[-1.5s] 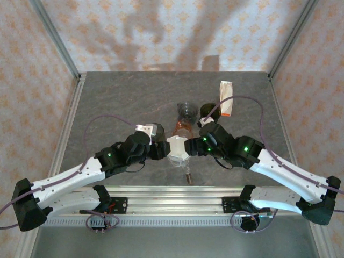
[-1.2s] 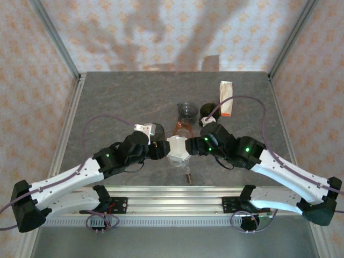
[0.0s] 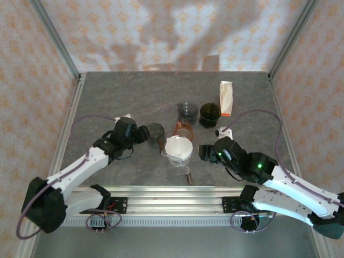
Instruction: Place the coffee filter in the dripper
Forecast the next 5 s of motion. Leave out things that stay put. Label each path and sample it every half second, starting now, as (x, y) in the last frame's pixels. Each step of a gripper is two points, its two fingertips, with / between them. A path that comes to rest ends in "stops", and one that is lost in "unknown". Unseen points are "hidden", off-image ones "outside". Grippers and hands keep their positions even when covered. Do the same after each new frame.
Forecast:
white paper filter: (178, 147) (178, 147) (178, 147) (178, 147) (178, 147) (178, 147) (179, 147) (179, 145) (178, 141) (174, 138) (168, 132)
clear dripper: (178, 150) (178, 150) (178, 150) (178, 150) (178, 150) (178, 150) (178, 150) (178, 149) (177, 145) (173, 142) (167, 135)
clear glass server with wooden handle: (181, 160) (181, 160) (181, 160) (181, 160) (181, 160) (181, 160) (181, 160) (180, 159) (179, 155) (175, 151) (170, 145)
grey glass server with wooden handle: (156, 136) (155, 136) (154, 136) (152, 139) (147, 145) (143, 151) (142, 152) stops
robot's left gripper: (138, 135)/(147, 131) (144, 130)/(149, 128) (144, 131)/(146, 131) (141, 137)/(142, 137) (131, 146)/(131, 146) (130, 149)/(130, 149) (130, 149)/(130, 149) (130, 150)/(130, 150) stops
robot's right gripper: (202, 147)/(218, 145) (204, 149)/(219, 148) (204, 151)/(219, 150) (205, 156)/(220, 155) (197, 171)/(208, 167) (191, 179)/(200, 173) (187, 178)/(194, 173) (186, 176)/(190, 173) (183, 172)/(187, 169) (177, 167)/(181, 164) (174, 161)/(177, 158)

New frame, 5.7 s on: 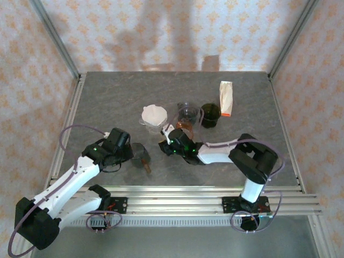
white paper filter: (154, 115) (147, 108) stops
clear dripper: (154, 118) (147, 111) stops
clear glass server with wooden handle: (157, 128) (150, 122) stops
grey glass server with wooden handle: (139, 155) (139, 156) (142, 158) (161, 162) (176, 161) stops
robot's left gripper: (127, 153)/(127, 153) (127, 154)/(127, 154) (130, 155)/(130, 155) (155, 155)/(155, 155) (167, 154)/(168, 154) (159, 149)/(175, 151) (143, 148)/(163, 148) (138, 149)/(157, 148) (136, 150)/(156, 149) (134, 150)/(154, 149) (132, 150)/(151, 148)
robot's right gripper: (161, 142)/(165, 140) (152, 138)/(159, 133) (162, 147)/(171, 142) (182, 138)/(194, 137) (199, 142)/(212, 143) (199, 135)/(212, 136) (181, 110)/(191, 111) (177, 109)/(185, 109) (180, 109)/(183, 109) (183, 103)/(184, 103) (193, 95)/(193, 95)

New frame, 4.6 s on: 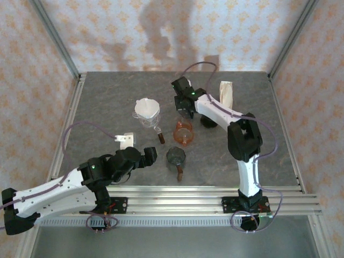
smoky grey dripper: (186, 109) (194, 111) (186, 139) (177, 151) stops
robot's left gripper: (134, 150)/(153, 149) (132, 150)/(151, 148) (127, 151)/(146, 149) (123, 152)/(142, 149) (119, 152)/(137, 148) (118, 152)/(136, 149) (118, 153)/(137, 149) (128, 152)/(147, 150) stops
robot's right gripper: (184, 102)/(185, 102) (194, 98)/(195, 98) (186, 133)/(186, 132) (174, 147)/(174, 147) (170, 150)/(170, 149) (164, 157)/(171, 150) (168, 146)/(180, 137) (215, 107)/(224, 109) (226, 95)/(231, 97) stops

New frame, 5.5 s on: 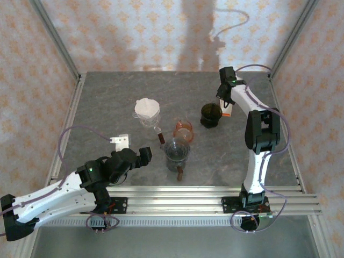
white paper filter: hidden (225, 98) (226, 101) (227, 106) (203, 123) (192, 141) (186, 146) (182, 147) (178, 148) stops
robot's left gripper: (128, 151)/(148, 149) (128, 151)/(148, 149) (129, 151)/(148, 149) (128, 151)/(147, 148) (128, 150)/(147, 148) (128, 150)/(146, 148) (128, 150)/(147, 148) (128, 150)/(147, 148) (131, 150)/(149, 148) (137, 147)/(153, 147) (158, 137)/(168, 139)
robot's right gripper: (226, 96)/(227, 97) (227, 97)/(227, 97) (231, 96)/(231, 96) (233, 104)/(233, 104) (203, 124)/(203, 124) (193, 143)/(193, 143) (181, 144)/(181, 144) (174, 145)/(174, 145) (171, 148)/(174, 146) (171, 144)/(181, 140) (184, 138)/(193, 136)

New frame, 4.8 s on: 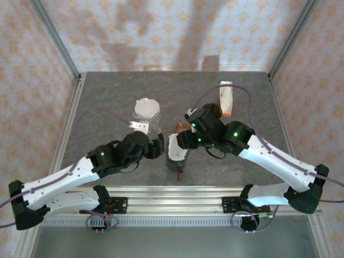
robot's left gripper: (149, 140)/(162, 142) (162, 137)/(170, 140) (166, 139)/(169, 140) (168, 140)/(168, 140) (167, 140)/(167, 140) (161, 140)/(169, 141) (160, 141)/(170, 144) (158, 143)/(168, 145) stops
robot's right gripper: (180, 139)/(190, 136) (187, 141)/(195, 139) (187, 141)/(194, 140) (184, 145)/(192, 143) (189, 144)/(189, 144) (189, 144)/(189, 144) (189, 144)/(189, 144) (183, 146)/(195, 142) (182, 149)/(195, 144) (179, 146)/(193, 141) (180, 149)/(193, 144)

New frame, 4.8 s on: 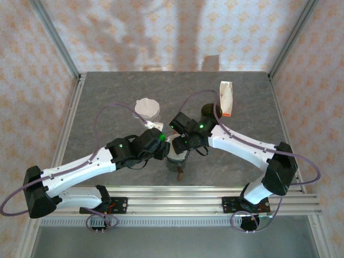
robot's right gripper: (179, 147)/(192, 142) (179, 150)/(192, 145) (179, 151)/(192, 146) (179, 151)/(192, 146) (179, 151)/(192, 146) (179, 149)/(193, 144) (182, 144)/(196, 140) (184, 148)/(198, 143) (184, 147)/(198, 143) (186, 147)/(200, 143) (187, 148)/(200, 146)

